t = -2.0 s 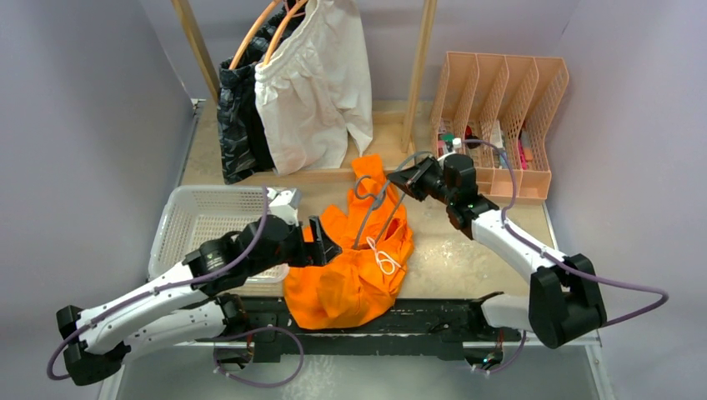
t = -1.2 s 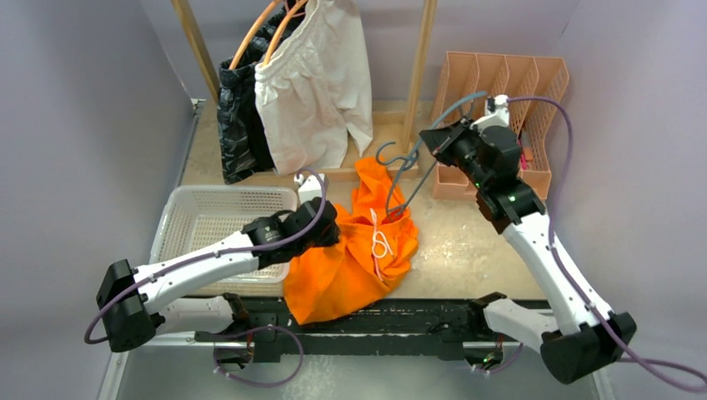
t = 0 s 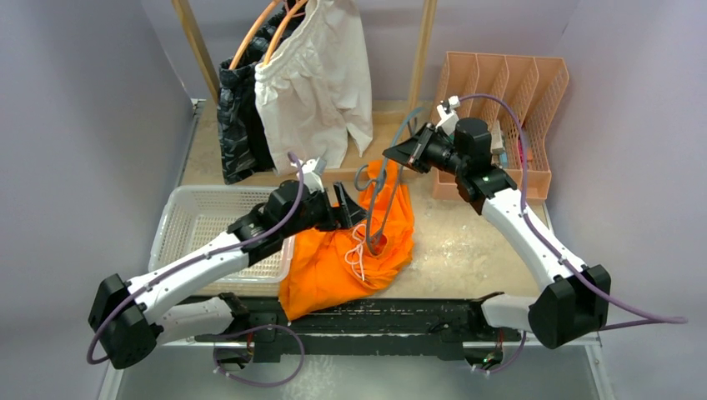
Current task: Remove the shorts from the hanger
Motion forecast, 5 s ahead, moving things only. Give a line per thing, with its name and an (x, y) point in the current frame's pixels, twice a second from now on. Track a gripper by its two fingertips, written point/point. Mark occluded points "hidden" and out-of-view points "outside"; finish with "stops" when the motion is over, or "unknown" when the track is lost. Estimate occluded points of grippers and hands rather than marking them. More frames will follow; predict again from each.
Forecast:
blue-grey hanger: (390, 181) (383, 176) (371, 171) (361, 165) (365, 157) (362, 152) (370, 139) (409, 113) (410, 70) (401, 31) (406, 20)
robot's left gripper: (346, 214)/(368, 213) (374, 205)/(379, 206) (375, 204)/(377, 204) (364, 177)/(366, 177) (373, 158)/(374, 157) (373, 152)/(374, 151) (378, 147)/(381, 143) (372, 182)/(389, 174) (326, 206)/(352, 200) (319, 212)/(346, 205) (315, 214)/(343, 206)
robot's right gripper: (385, 153)/(385, 153) (381, 152)/(381, 152) (374, 150)/(379, 155) (395, 186)/(404, 180) (400, 213)/(413, 196) (394, 206)/(408, 189) (399, 191)/(402, 188) (425, 166)/(429, 165) (415, 123)/(420, 123) (409, 91)/(413, 91) (411, 72)/(416, 72)

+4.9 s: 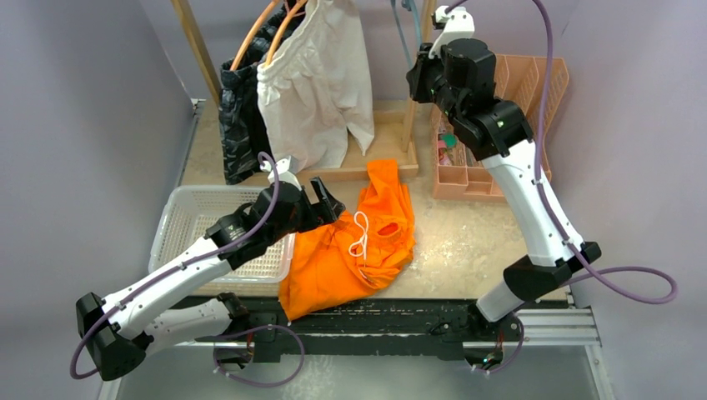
blue-grey hanger: (407, 20) (402, 22) (403, 28) (409, 36) stops
robot's left gripper: (315, 214)/(343, 206) (319, 214)/(346, 207) (321, 213)/(348, 205) (321, 227)/(349, 217) (339, 249)/(369, 244) (364, 241)/(395, 236) (370, 246)/(375, 246) (371, 236)/(375, 237) (364, 219)/(380, 221) (382, 249)/(410, 258) (383, 255)/(397, 260)
robot's right gripper: (411, 73)/(416, 72) (408, 78)/(412, 78) (401, 101)/(428, 97) (396, 203)/(421, 202) (398, 218)/(425, 226) (429, 206)/(452, 223) (443, 207)/(466, 227) (441, 207)/(464, 227) (424, 203)/(449, 216) (453, 204)/(478, 228) (460, 202)/(483, 227)

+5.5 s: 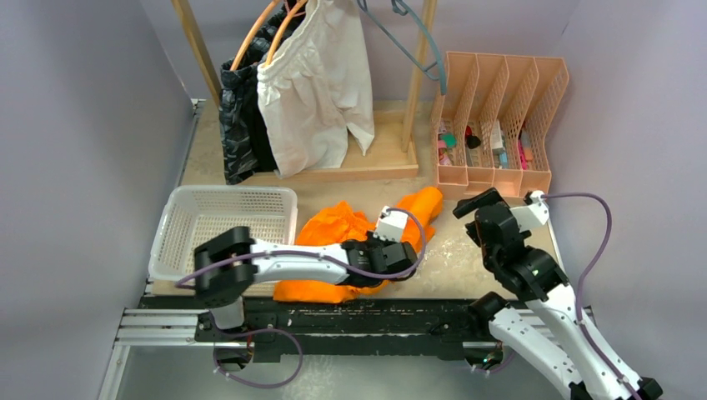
orange shorts: (355, 248) (351, 226) (321, 186) (261, 164) (250, 189) (183, 186) (187, 202) (196, 218) (210, 232) (219, 236) (222, 237)
robot's left gripper: (381, 250)/(382, 251) (372, 212)/(375, 212) (335, 158)/(338, 158) (265, 143)/(268, 143) (235, 168)/(238, 167) (173, 159)/(176, 158) (216, 194)/(218, 192) (175, 202)/(177, 199) (204, 223)/(205, 221) (216, 223)/(217, 221) (208, 228)/(212, 225)
robot's right gripper: (461, 201)/(484, 227) (460, 199)/(482, 224) (453, 198)/(476, 222) (444, 199)/(468, 222) (429, 202)/(455, 221) (428, 200)/(454, 219) (427, 201)/(453, 220) (426, 202)/(453, 220) (425, 200)/(452, 219) (429, 202)/(455, 220) (434, 204)/(460, 222)

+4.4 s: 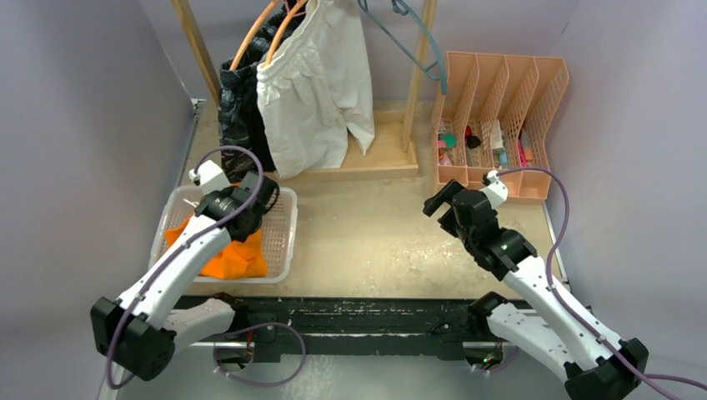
robot's left gripper: (223, 218)/(224, 217) (204, 223)/(207, 221) (207, 234)/(213, 228) (179, 218)/(198, 195) (210, 225)/(225, 201) (231, 252)/(244, 229) (206, 212)/(221, 187) (232, 158)/(247, 142) (259, 109)/(274, 96) (252, 104)/(269, 93) (281, 93)/(294, 88)
robot's right gripper: (428, 201)/(454, 219) (434, 203)/(461, 221) (435, 205)/(462, 223) (437, 204)/(464, 222) (424, 205)/(451, 220) (411, 208)/(440, 219) (390, 185)/(413, 183) (373, 188)/(397, 185) (378, 208)/(402, 209) (383, 211)/(408, 214) (387, 216)/(413, 219)

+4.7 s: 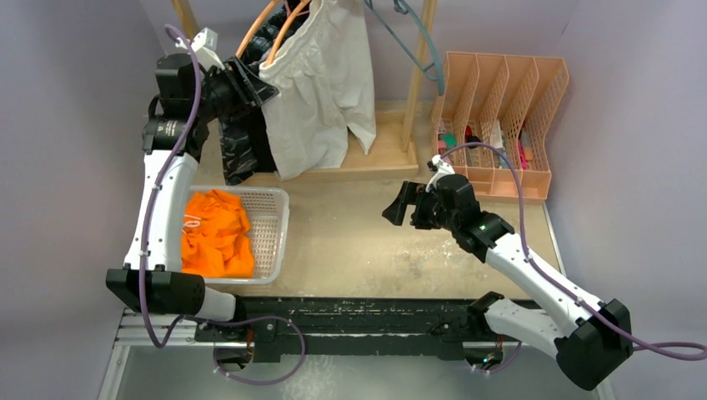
white shorts: (320, 88) (325, 88) (330, 87) (333, 87) (330, 86) (329, 85) (330, 85) (331, 89) (330, 99) (333, 130) (341, 177)
orange hanger: (296, 18) (303, 17) (310, 17) (315, 17) (316, 16) (317, 15) (318, 15) (316, 22) (309, 42) (316, 88) (335, 154)
robot's left gripper: (264, 96)/(277, 90) (288, 86)/(302, 82) (299, 86)/(317, 85) (305, 79)/(310, 79) (307, 73)/(313, 73) (303, 65)/(309, 65) (310, 58)/(316, 58) (307, 50)/(313, 49) (296, 80)/(301, 80) (290, 140)/(294, 141) (309, 206)/(312, 206)
robot's right gripper: (384, 212)/(410, 215) (387, 217)/(414, 220) (386, 220)/(413, 223) (386, 222)/(413, 225) (386, 223)/(413, 226) (387, 222)/(414, 226) (387, 223)/(414, 227) (387, 223)/(414, 227) (387, 223)/(414, 227) (391, 219)/(419, 223) (401, 186)/(425, 181)

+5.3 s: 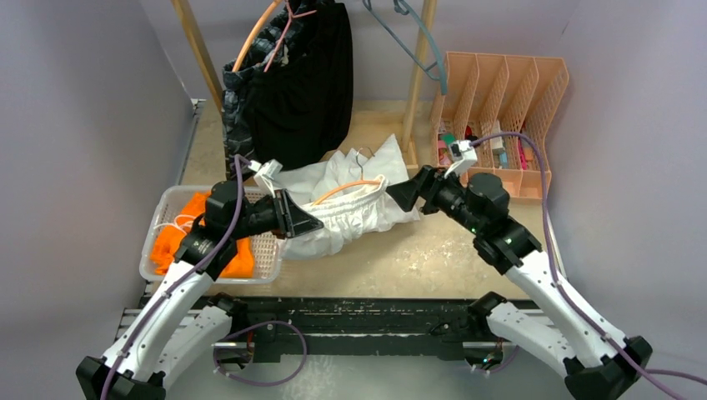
white shorts: (346, 202) (348, 206) (351, 206) (352, 207) (352, 207) (351, 208) (372, 211) (377, 222) (381, 233) stops
orange hanger: (346, 189) (352, 200) (355, 197) (356, 199) (356, 199) (355, 201) (375, 185) (381, 193) (387, 202) (389, 207) (389, 210)
robot's left gripper: (319, 223)/(322, 223) (323, 231)/(326, 231) (328, 228)/(330, 229) (328, 230)/(331, 230) (328, 230)/(330, 230) (322, 233)/(326, 233) (314, 205)/(329, 205) (289, 205)/(313, 201) (310, 211)/(334, 206) (316, 215)/(342, 211) (332, 206)/(348, 202)
robot's right gripper: (388, 187)/(410, 185) (374, 190)/(391, 190) (364, 189)/(379, 189) (364, 183)/(382, 183) (361, 189)/(371, 189) (360, 189)/(360, 189) (387, 173)/(387, 173) (398, 201)/(398, 201) (404, 193)/(404, 193) stops

